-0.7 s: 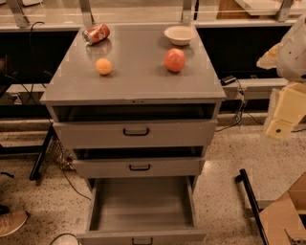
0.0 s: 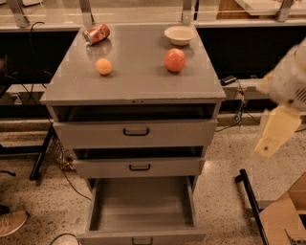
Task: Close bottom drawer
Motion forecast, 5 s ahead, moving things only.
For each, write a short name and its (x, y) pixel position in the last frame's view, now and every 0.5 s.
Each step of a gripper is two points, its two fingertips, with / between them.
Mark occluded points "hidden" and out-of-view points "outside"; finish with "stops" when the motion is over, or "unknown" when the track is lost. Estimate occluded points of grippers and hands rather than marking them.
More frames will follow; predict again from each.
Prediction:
white gripper with yellow fingers: (258, 88)/(258, 155) (242, 136)/(234, 179) (226, 184)/(210, 204) (217, 197)/(204, 212) (209, 209)/(198, 221) (202, 220)/(192, 229) (198, 228)/(189, 236) (194, 236)/(185, 243) (193, 241)/(185, 243) (193, 243)/(185, 243) (191, 243)/(183, 243)

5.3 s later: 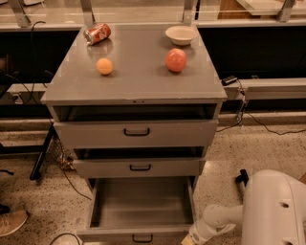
grey drawer with black handle: (142, 210) (142, 209) (142, 207) (142, 204) (142, 201) (142, 197) (142, 195) (142, 193) (142, 193) (142, 189) (142, 187)
white gripper with yellow fingers: (188, 241)/(182, 243) (187, 240)/(181, 243) (183, 236)/(177, 243) (180, 232)/(174, 238) (178, 226)/(173, 232) (175, 221)/(171, 226) (173, 216)/(168, 221) (170, 211)/(166, 216) (169, 207)/(166, 212) (169, 197)/(165, 202) (168, 191)/(164, 196)

